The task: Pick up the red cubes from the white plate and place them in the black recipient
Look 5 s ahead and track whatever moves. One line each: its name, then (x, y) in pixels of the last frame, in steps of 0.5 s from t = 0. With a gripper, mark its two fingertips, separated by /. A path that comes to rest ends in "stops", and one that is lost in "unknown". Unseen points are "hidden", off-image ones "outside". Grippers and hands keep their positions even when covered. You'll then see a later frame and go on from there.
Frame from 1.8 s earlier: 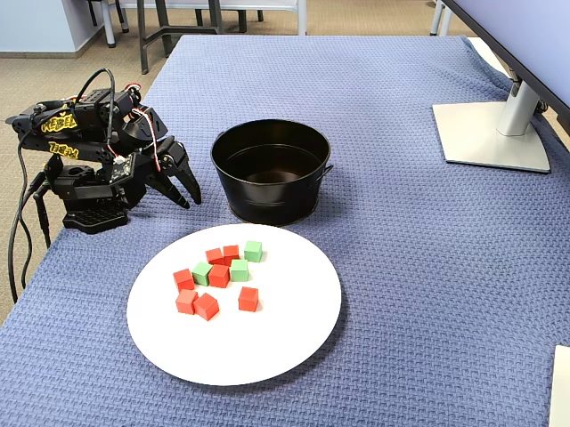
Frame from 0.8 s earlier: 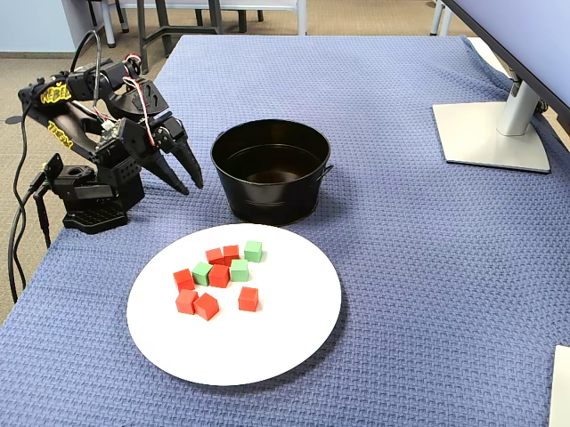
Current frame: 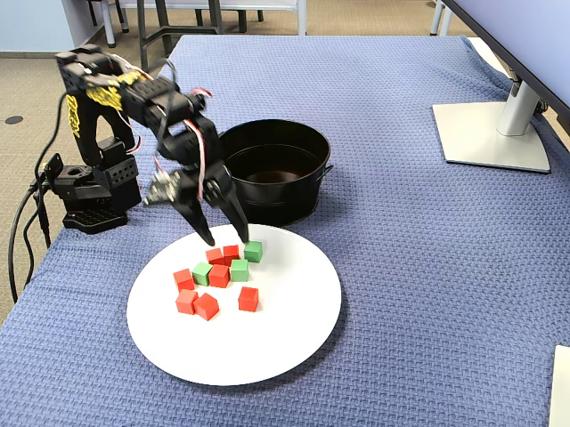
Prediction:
red cube: (248, 299) (248, 299) (251, 300) (261, 243) (270, 187) (281, 141) (273, 157) (265, 174) stops
gripper: (216, 246)/(234, 244) (238, 283)/(258, 283) (245, 297)/(265, 297) (240, 305)/(250, 306) (238, 259)/(242, 259) (286, 133)/(289, 131) (276, 137)/(299, 124) (213, 228)/(233, 226) (196, 292)/(217, 296) (201, 303)/(221, 308) (203, 307)/(212, 309)

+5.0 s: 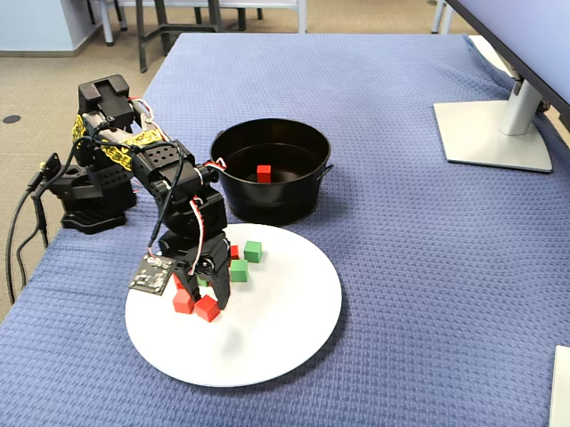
red cube: (207, 308) (212, 278) (261, 165) (285, 163) (286, 170) stops
red cube: (184, 301) (184, 301) (184, 301) (184, 301) (184, 301) (184, 301) (184, 301) (184, 301) (189, 291) (235, 226) (273, 185)
gripper: (203, 307)/(212, 309) (204, 296)/(207, 297) (261, 154)/(264, 153) (273, 131)/(294, 119) (205, 226)/(228, 223) (171, 297)/(196, 300) (166, 309)/(189, 311) (171, 311)/(190, 313) (178, 304)/(182, 305) (226, 239)/(229, 239) (277, 155)/(281, 154)

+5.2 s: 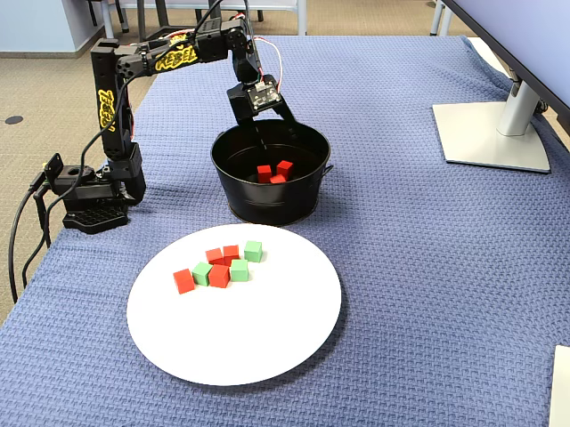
red cube: (183, 281) (183, 281) (183, 282) (183, 282) (183, 282) (183, 282) (183, 282) (181, 283) (187, 270) (237, 199) (285, 142)
gripper: (272, 151)/(291, 144) (204, 223)/(233, 220) (162, 295)/(192, 291) (161, 304)/(191, 296) (167, 309)/(192, 302) (179, 298)/(199, 293) (176, 293)/(196, 288) (174, 290)/(183, 287) (174, 284)/(177, 284) (237, 203)/(240, 202) (280, 139)/(290, 133)

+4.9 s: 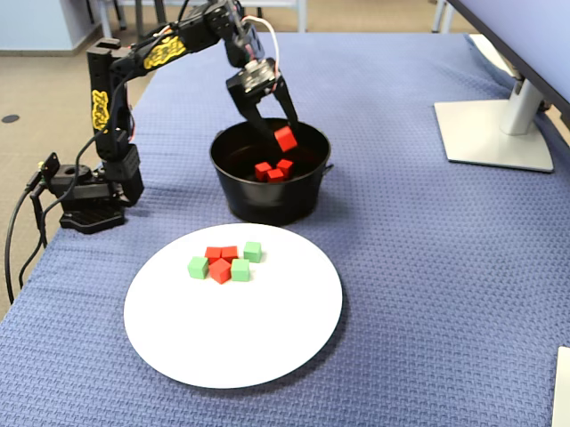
red cube: (285, 139) (284, 157) (284, 176) (283, 183) stops
red cube: (221, 270) (221, 270) (221, 270) (221, 270) (223, 270) (222, 270) (221, 271) (224, 273) (226, 273) (225, 265) (239, 184)
gripper: (283, 142)/(286, 141) (242, 182)/(272, 173) (182, 284)/(211, 284) (188, 295)/(209, 302) (192, 271)/(205, 287) (200, 272)/(213, 286) (212, 272)/(226, 284) (218, 275)/(226, 281) (223, 274)/(234, 279) (223, 272)/(226, 274) (226, 194)/(229, 194)

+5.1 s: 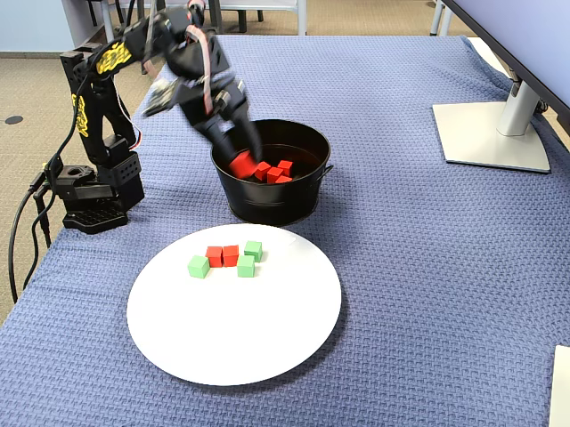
red cube: (285, 169) (277, 167) (271, 168) stops
gripper: (239, 172)/(242, 171) (281, 125)/(295, 117) (241, 186)/(268, 175) (195, 242)/(214, 226) (198, 252)/(212, 237) (211, 245)/(223, 231) (217, 256)/(224, 240) (217, 265)/(224, 249) (221, 267)/(227, 251) (232, 267)/(236, 251) (230, 271)/(234, 258)

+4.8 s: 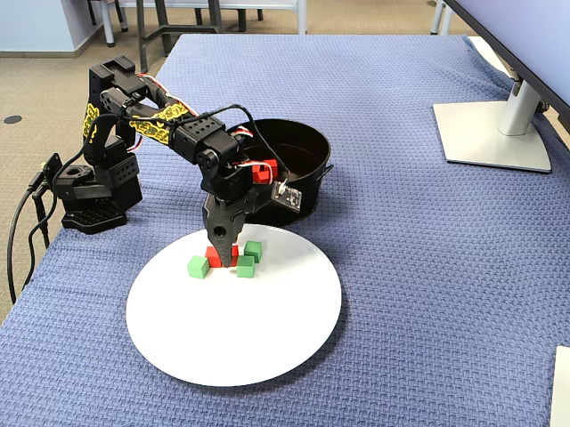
red cube: (231, 255) (230, 257) (230, 259) (251, 213) (285, 140) (281, 170) (280, 176) stops
gripper: (231, 269)/(235, 255) (234, 274)/(237, 265) (234, 273)/(234, 271) (246, 230)/(248, 228) (288, 149)/(291, 147) (288, 138)/(324, 115) (230, 207)/(257, 205) (197, 245)/(225, 250) (198, 241)/(223, 245) (200, 248)/(224, 250) (198, 256)/(219, 259)

